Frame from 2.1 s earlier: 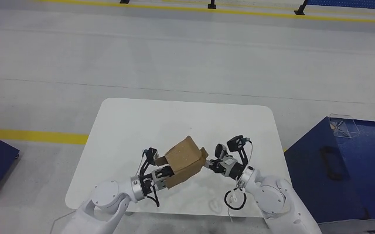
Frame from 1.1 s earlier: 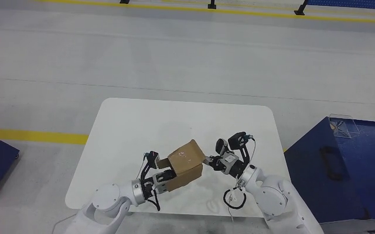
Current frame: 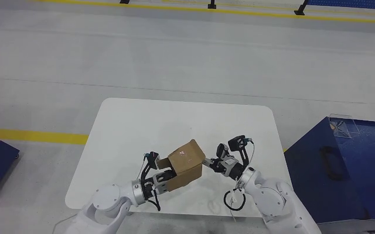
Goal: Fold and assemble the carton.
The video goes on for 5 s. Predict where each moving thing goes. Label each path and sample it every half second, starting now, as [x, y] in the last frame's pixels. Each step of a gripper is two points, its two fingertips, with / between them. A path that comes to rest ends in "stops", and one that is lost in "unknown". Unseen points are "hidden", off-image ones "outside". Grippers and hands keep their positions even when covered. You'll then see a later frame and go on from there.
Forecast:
brown cardboard carton: [183, 165] [185, 164] [189, 166] [192, 168] [195, 171] [190, 170] [184, 169] [186, 171] stops
robot's left gripper: [191, 172]/[191, 172] [193, 172]/[193, 171] [196, 172]/[196, 171] [196, 171]/[196, 171] [207, 178]/[207, 177] [197, 181]/[196, 181] [193, 179]/[193, 179] [200, 186]/[190, 169] [194, 176]/[183, 137] [192, 174]/[183, 136] [177, 170]/[176, 133]
robot's right gripper: [197, 159]/[218, 148] [196, 158]/[216, 146] [255, 130]/[277, 129] [255, 130]/[276, 129] [255, 130]/[276, 129] [255, 130]/[276, 129] [255, 130]/[276, 129] [255, 130]/[276, 129] [255, 130]/[276, 129] [255, 130]/[276, 129] [239, 135]/[266, 133]

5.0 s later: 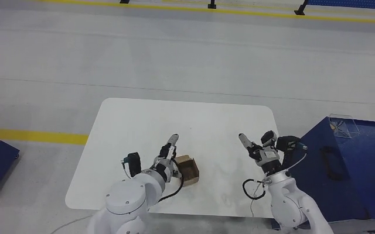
brown cardboard carton: [187, 172] [187, 172] [187, 172] [191, 170] [194, 169] [195, 168] [195, 167] [195, 166] [195, 165] [194, 163] [193, 161]
robot's left gripper: [177, 170]/[176, 133] [145, 185]/[167, 161] [151, 184]/[177, 164] [158, 185]/[185, 166] [162, 182]/[188, 162] [166, 182]/[191, 161] [169, 184]/[194, 163] [169, 188]/[193, 166] [177, 186]/[203, 166] [182, 172]/[197, 144] [182, 172]/[198, 144]
robot's right gripper: [239, 135]/[266, 133] [209, 157]/[240, 146] [193, 160]/[221, 148] [190, 162]/[218, 150] [198, 153]/[227, 145] [207, 159]/[235, 152] [202, 159]/[230, 150] [198, 162]/[225, 152] [198, 153]/[227, 143] [209, 172]/[236, 159] [203, 171]/[230, 158]

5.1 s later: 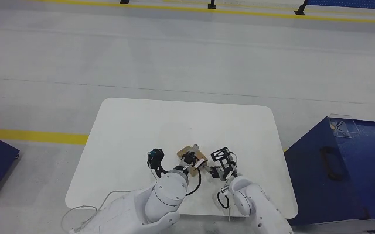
brown cardboard carton: [193, 161] [188, 153] stops
robot's left gripper: [182, 172]/[198, 144] [182, 172]/[198, 144] [182, 166]/[187, 139] [177, 163]/[176, 143] [175, 161]/[174, 151] [171, 154]/[171, 153] [167, 145]/[167, 145] [173, 145]/[172, 145] stops
robot's right gripper: [203, 167]/[229, 155] [200, 151]/[226, 144] [206, 144]/[234, 141] [206, 144]/[233, 141] [206, 144]/[233, 141] [206, 144]/[233, 141] [206, 144]/[233, 141] [214, 135]/[241, 136] [219, 133]/[245, 135] stops

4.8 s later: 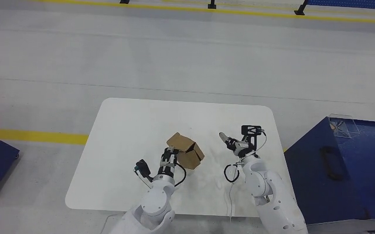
brown cardboard carton: [187, 152] [189, 155] [196, 166] [196, 168] [196, 171] [197, 172] [197, 173] [196, 172] [195, 171] [200, 171] [204, 173]
robot's left gripper: [173, 145]/[172, 145] [172, 146]/[172, 146] [181, 164]/[180, 164] [181, 166]/[181, 165] [180, 168]/[180, 168] [175, 184]/[170, 166] [182, 180]/[167, 159] [181, 175]/[166, 155] [175, 164]/[157, 148] [183, 162]/[165, 148] [192, 168]/[180, 150]
robot's right gripper: [219, 133]/[245, 135] [219, 133]/[245, 135] [219, 133]/[245, 135] [204, 153]/[230, 144] [199, 160]/[226, 150] [198, 159]/[225, 149] [195, 161]/[223, 150] [196, 162]/[224, 152] [196, 163]/[224, 152] [204, 155]/[232, 147] [225, 154]/[253, 148]

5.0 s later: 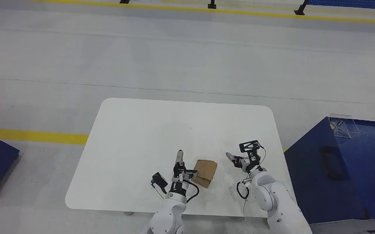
robot's left gripper: [192, 168]/[180, 150] [196, 174]/[183, 154] [182, 172]/[170, 153] [191, 181]/[201, 168] [193, 187]/[204, 174] [199, 180]/[208, 171] [201, 181]/[210, 172] [200, 178]/[207, 171] stops
robot's right gripper: [225, 154]/[253, 148] [217, 168]/[242, 157] [207, 157]/[233, 149] [223, 147]/[251, 142] [219, 151]/[247, 144] [213, 161]/[240, 149] [213, 160]/[240, 149] [220, 156]/[247, 146] [214, 162]/[240, 150] [214, 163]/[240, 151] [216, 160]/[242, 149]

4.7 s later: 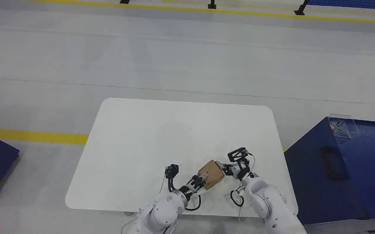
brown cardboard carton: [211, 174] [210, 174] [210, 174] [210, 174] [210, 174] [209, 174] [209, 174] [211, 173] [214, 171] [214, 167] [207, 170]
robot's left gripper: [200, 179]/[207, 172] [199, 179]/[206, 172] [198, 179]/[205, 173] [191, 176]/[205, 166] [190, 176]/[209, 169] [190, 176]/[209, 169] [199, 163]/[227, 190] [196, 160]/[217, 185] [206, 164]/[217, 175] [202, 169]/[210, 163] [187, 175]/[197, 159]
robot's right gripper: [214, 163]/[240, 151] [214, 165]/[240, 151] [215, 161]/[241, 150] [214, 164]/[240, 152] [213, 164]/[238, 151] [213, 162]/[239, 149] [233, 148]/[260, 146] stops

